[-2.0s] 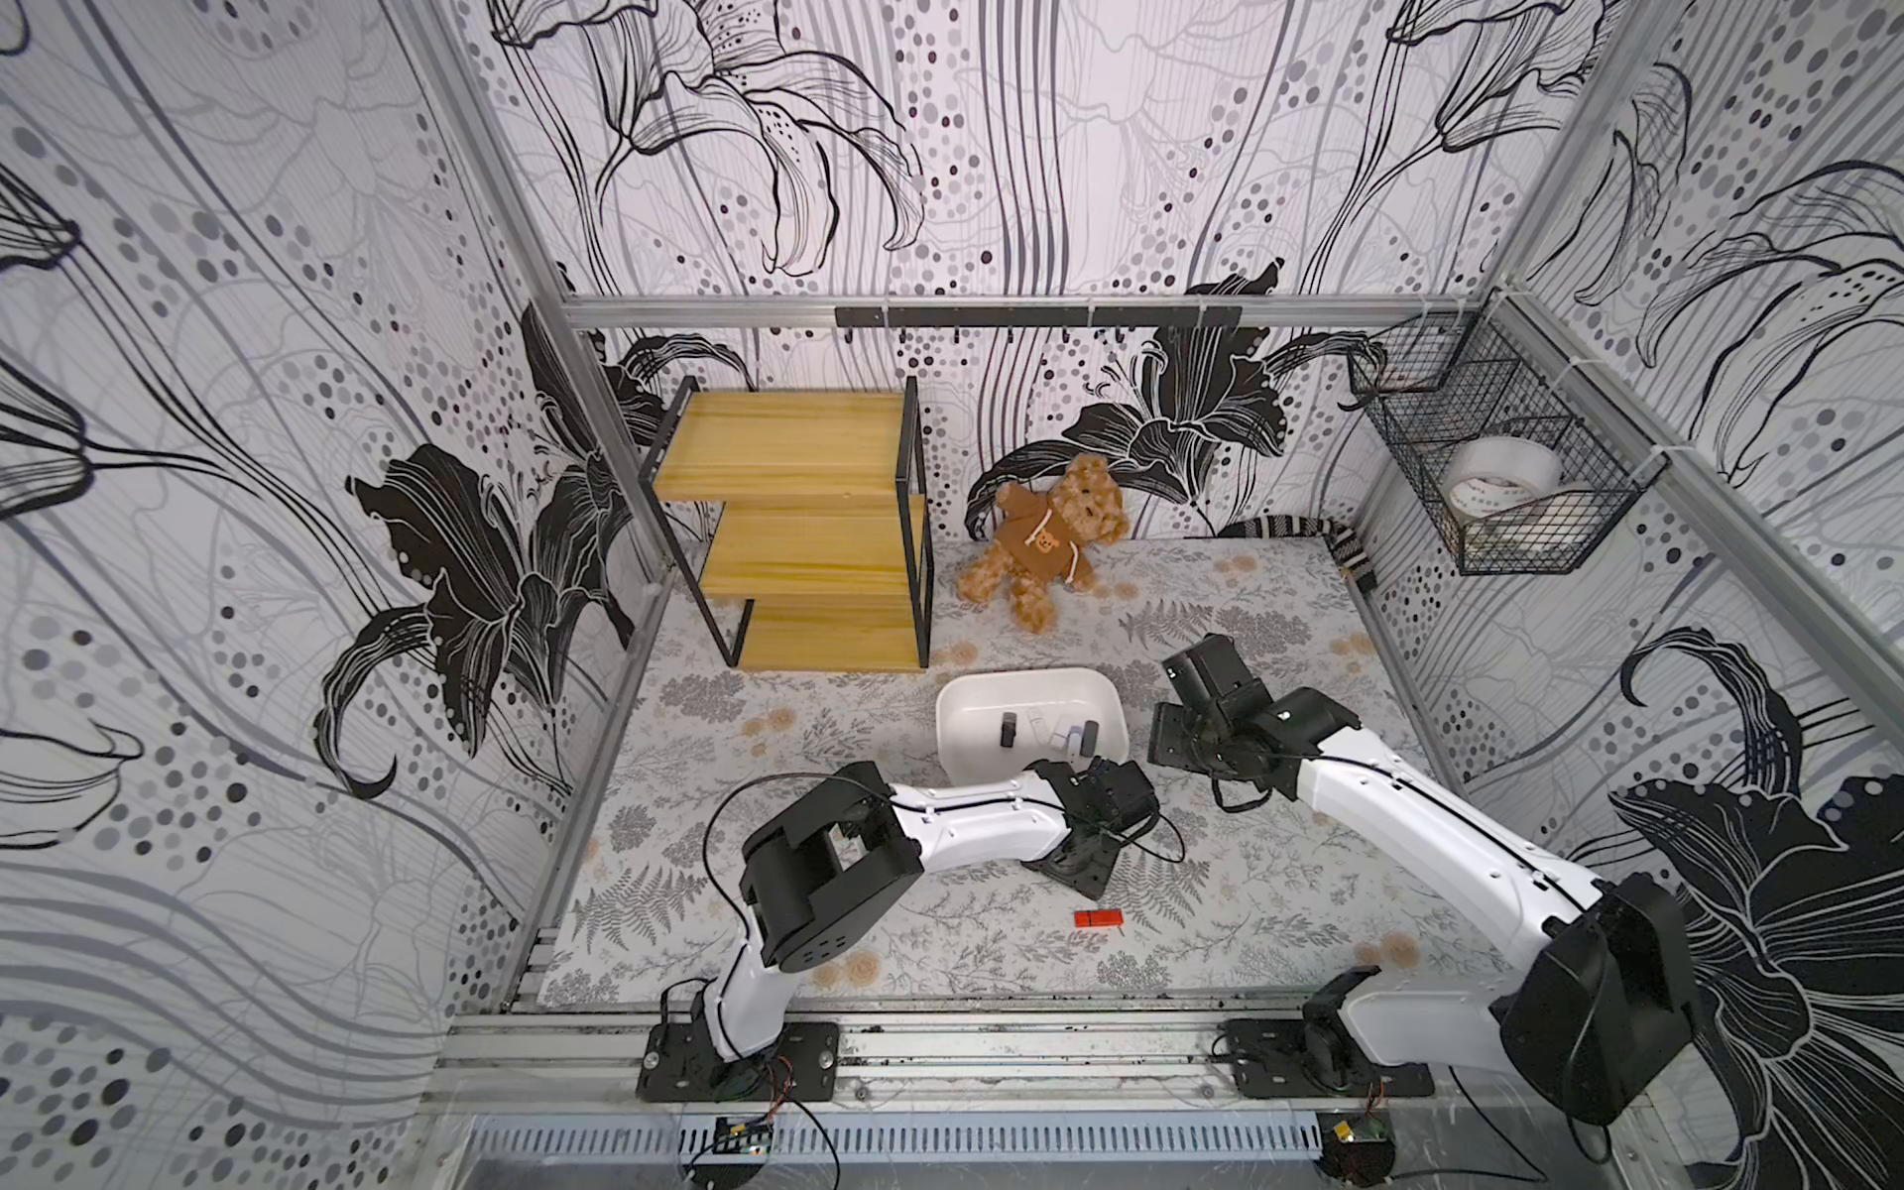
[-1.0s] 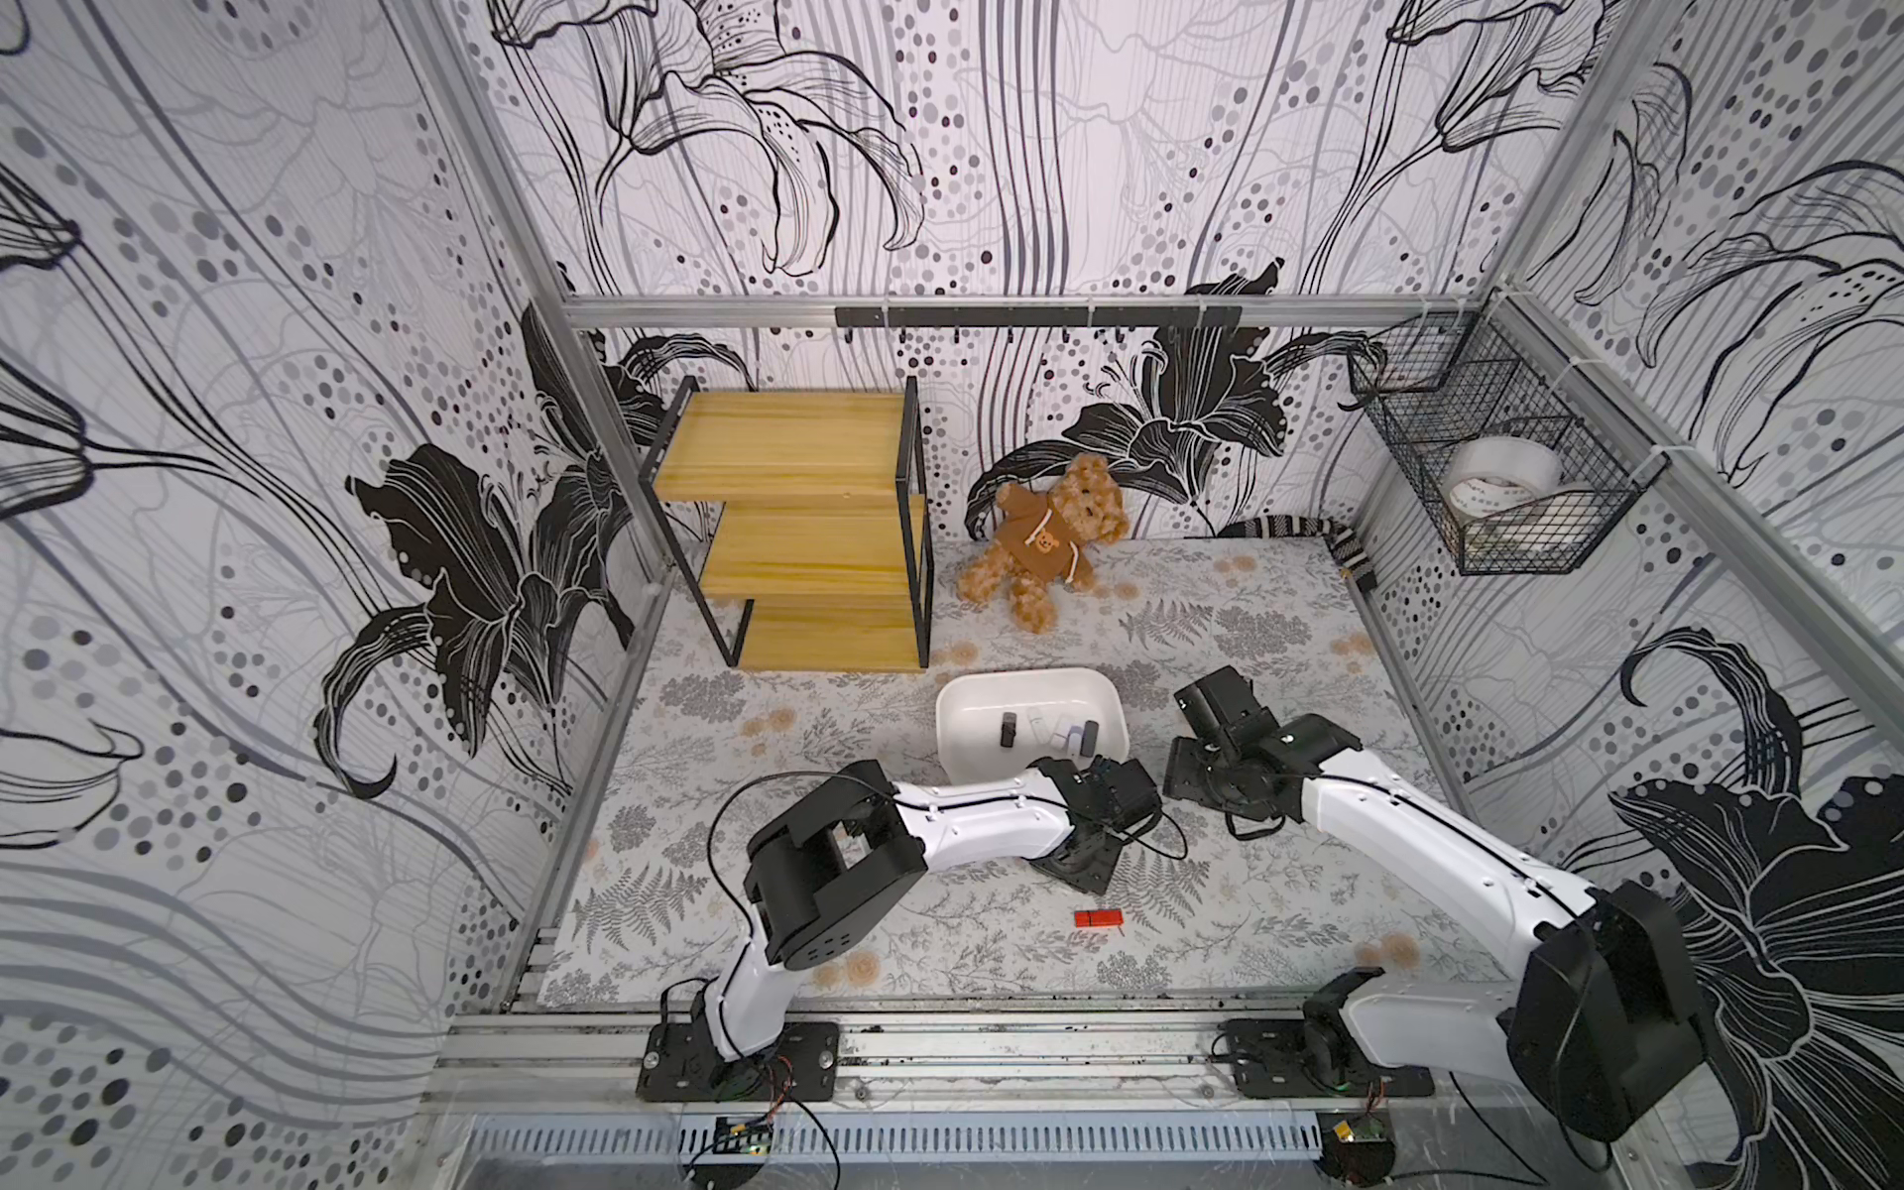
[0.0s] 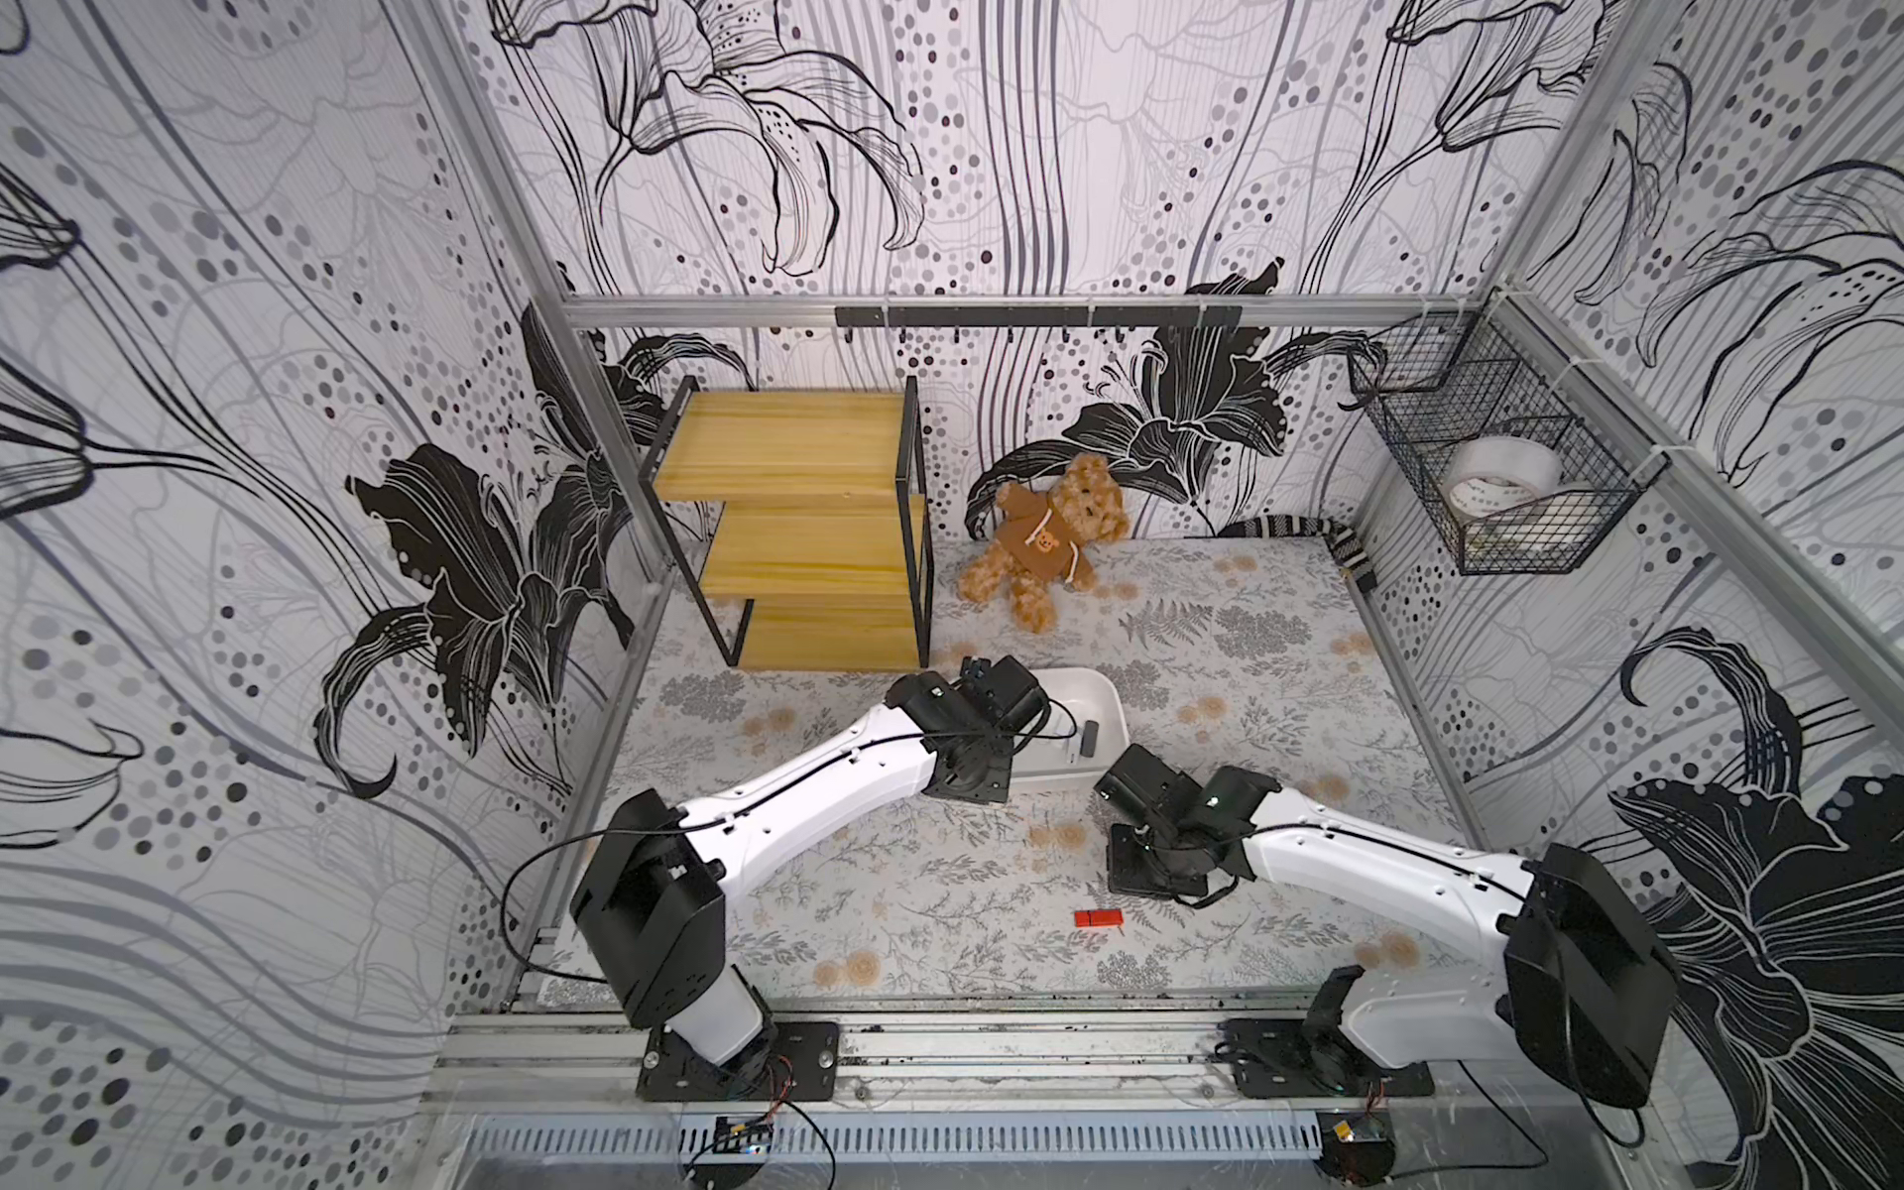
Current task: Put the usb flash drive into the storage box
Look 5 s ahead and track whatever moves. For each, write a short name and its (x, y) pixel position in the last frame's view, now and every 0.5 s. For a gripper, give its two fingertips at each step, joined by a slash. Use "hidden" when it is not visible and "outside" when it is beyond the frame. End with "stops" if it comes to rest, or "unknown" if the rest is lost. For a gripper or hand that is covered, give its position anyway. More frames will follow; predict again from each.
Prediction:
red usb flash drive: (1098, 919) (1097, 918) (1095, 916) (1092, 916) (1092, 916) (1092, 916) (1092, 916) (1096, 913) (1108, 888) (1134, 865) (1140, 862)
robot's left gripper: (961, 779)/(976, 782) (953, 789)/(969, 791) (947, 795)/(962, 798) (940, 802)/(955, 804) (940, 801)/(955, 804) (938, 806)/(952, 808) (939, 806)/(953, 809) (947, 793)/(962, 796) (985, 738)/(999, 741) (984, 742)/(997, 744) (986, 723)/(999, 725)
robot's right gripper: (1124, 880)/(1124, 880) (1107, 930)/(1107, 930) (1107, 927)/(1107, 927) (1104, 891)/(1137, 890) (1070, 901)/(1120, 899) (1074, 908)/(1122, 905) (1079, 916)/(1111, 914) (1084, 917)/(1097, 916) (1096, 882)/(1110, 882) (1129, 862)/(1143, 863) (1133, 861)/(1146, 862)

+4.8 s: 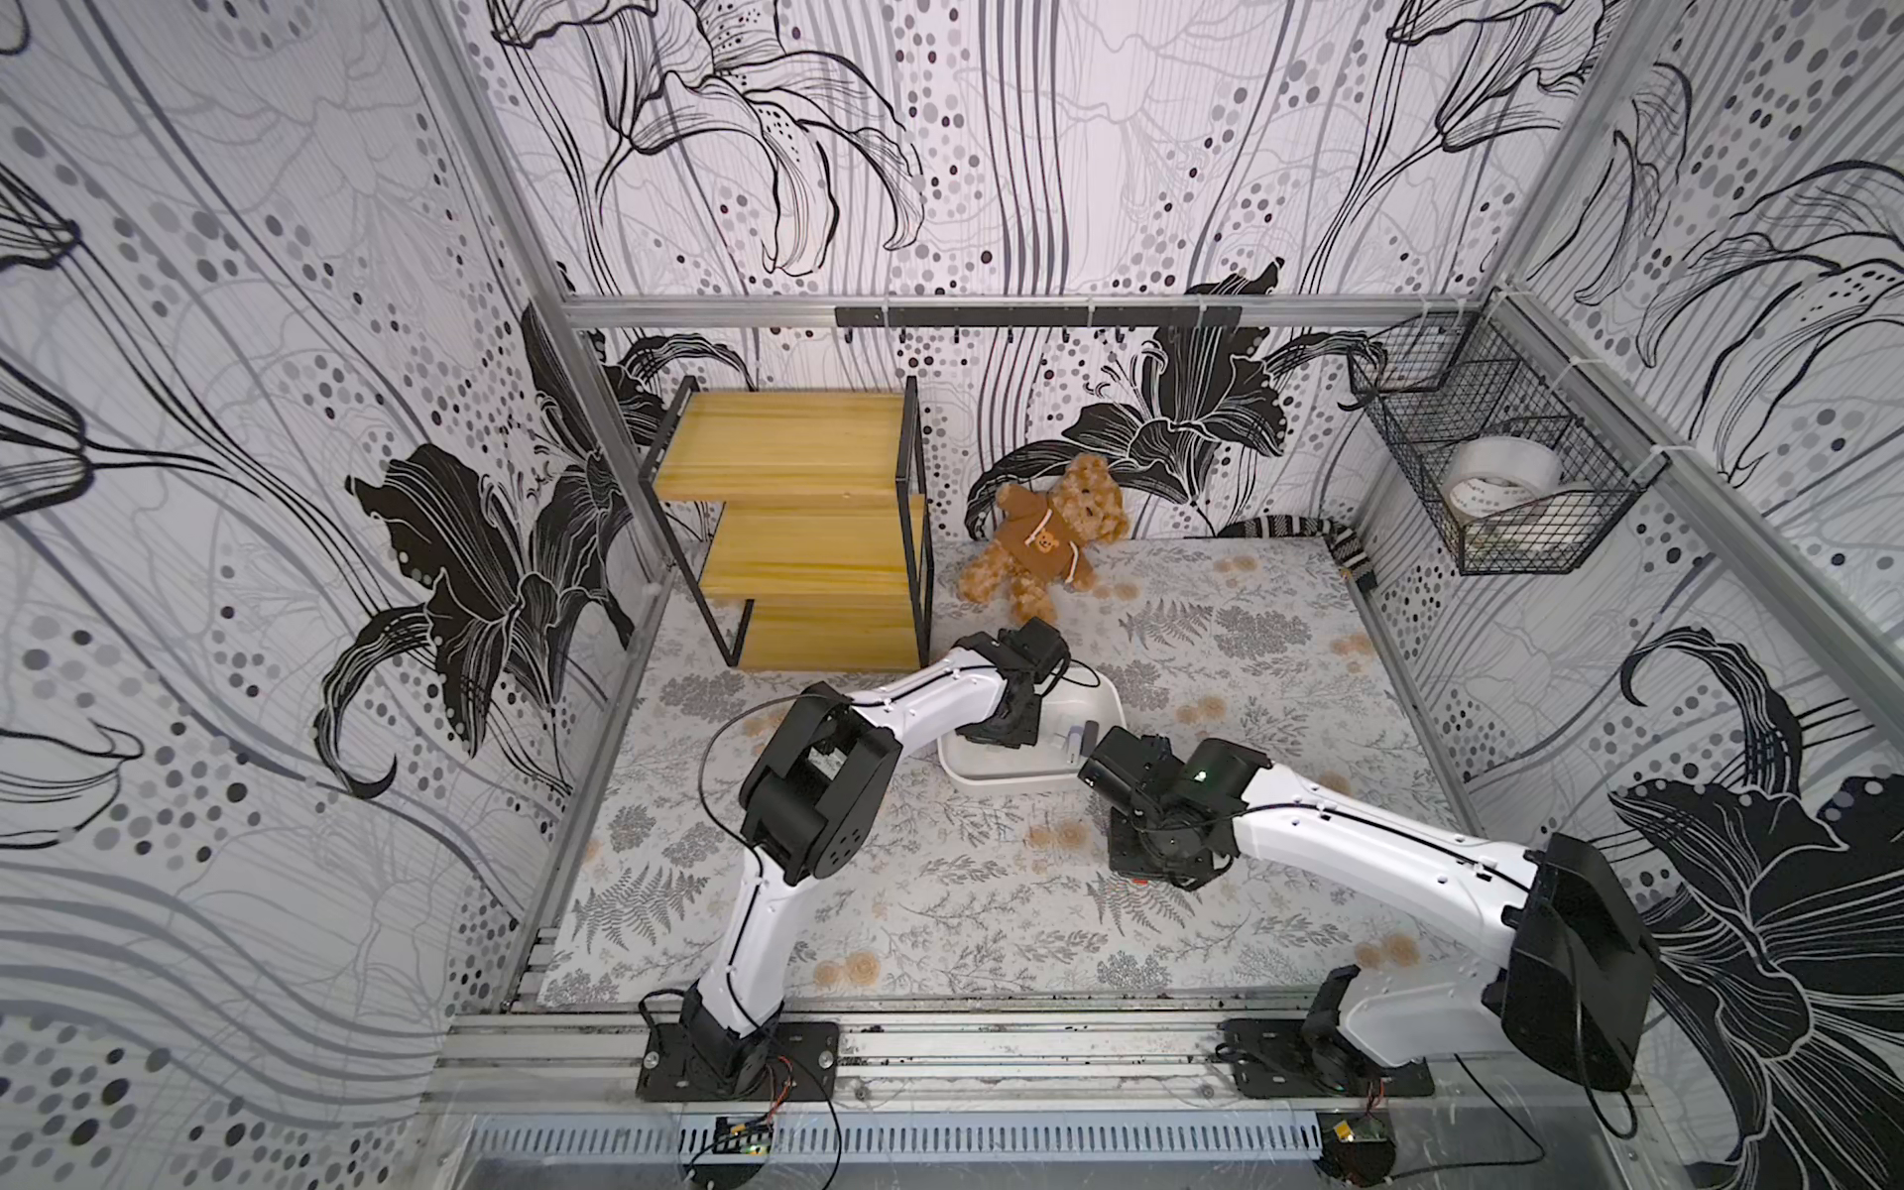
red usb flash drive: (1139, 863) (1142, 861) (1142, 860) hidden hidden hidden (970, 741) stops
robot's left gripper: (988, 729)/(1001, 731) (987, 719)/(999, 721) (981, 726)/(993, 728) (972, 723)/(1001, 726) (939, 613)/(981, 610) (833, 692)/(884, 682) (820, 702)/(872, 690) (820, 716)/(872, 704) (802, 713)/(869, 696) (743, 723)/(817, 699) (730, 742)/(804, 725)
robot's right gripper: (1132, 861)/(1145, 862) (1134, 860)/(1147, 861) (1135, 859)/(1148, 860) (1136, 851)/(1150, 852) (1108, 767)/(1121, 767) (998, 711)/(1010, 709) (965, 731)/(976, 729) (952, 743)/(979, 737) (960, 721)/(995, 713) (1107, 666)/(1182, 663) (1238, 717)/(1317, 733)

